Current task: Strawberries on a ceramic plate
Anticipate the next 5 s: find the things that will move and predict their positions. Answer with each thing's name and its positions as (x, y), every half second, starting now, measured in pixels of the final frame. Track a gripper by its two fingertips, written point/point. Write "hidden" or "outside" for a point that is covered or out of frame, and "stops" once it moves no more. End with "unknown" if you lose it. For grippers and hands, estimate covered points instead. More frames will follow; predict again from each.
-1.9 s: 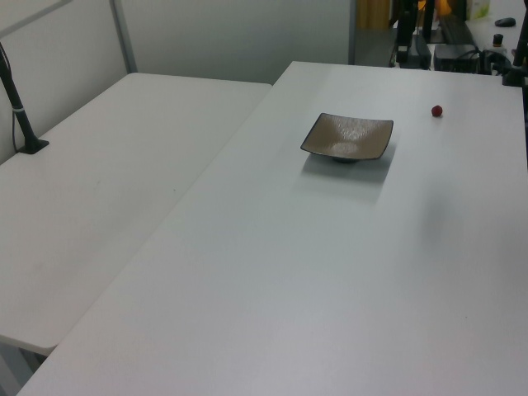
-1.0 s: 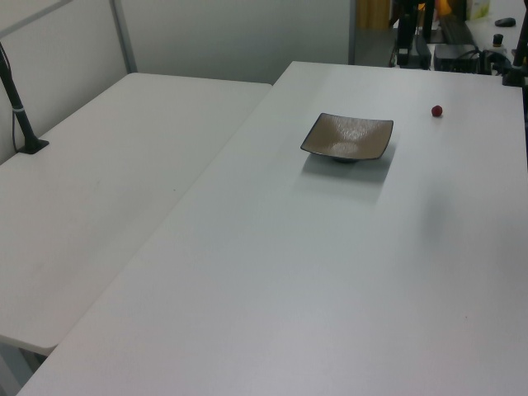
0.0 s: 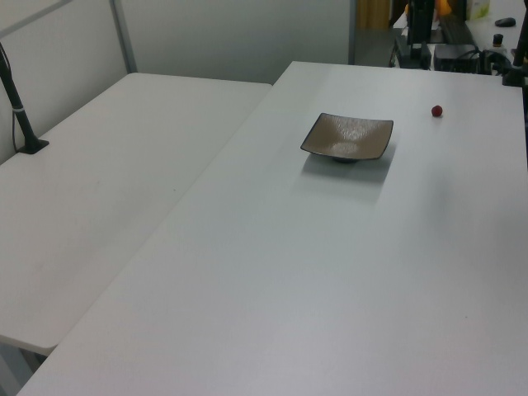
gripper: (412, 46)/(415, 60) (414, 47)/(420, 60) (415, 45)/(422, 60) (421, 51)/(428, 66) (426, 62)/(433, 76) (426, 73)/(435, 88) (424, 79)/(433, 95) (426, 88)/(436, 104) (424, 100)/(435, 116) (430, 102)/(441, 116) (435, 105)/(444, 116)

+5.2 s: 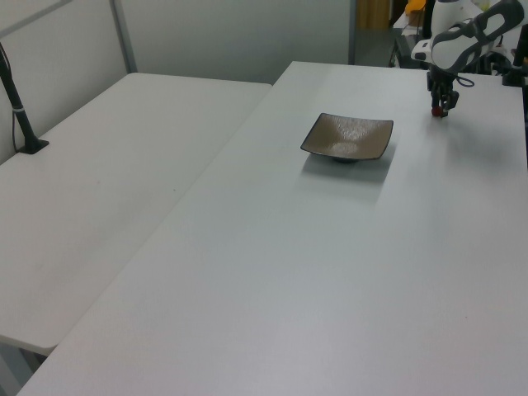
red strawberry: (437, 111) (437, 111) (437, 111) (437, 111) (433, 94) (426, 72) (393, 82) (357, 100) (340, 124) (340, 137) (342, 142)
gripper: (436, 106)/(444, 116) (436, 108)/(444, 117) (438, 111)/(442, 116) (437, 110)/(442, 116) (434, 93)/(438, 98) (427, 73)/(429, 77) (396, 84)/(396, 89) (359, 102)/(357, 107) (343, 125)/(342, 131) (343, 140)/(341, 145) (345, 141)/(343, 149)

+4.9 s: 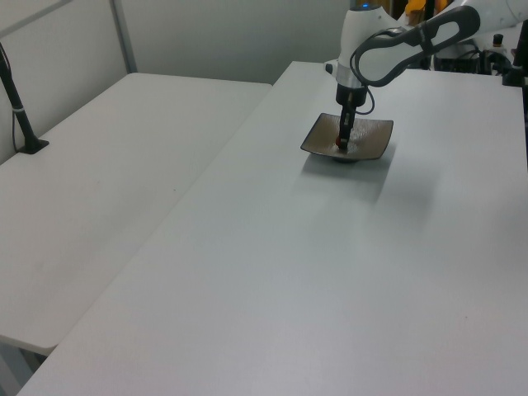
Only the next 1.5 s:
gripper: (345, 142)/(343, 148) (346, 132)/(343, 148) (356, 101)/(353, 116) (395, 57)/(394, 71)

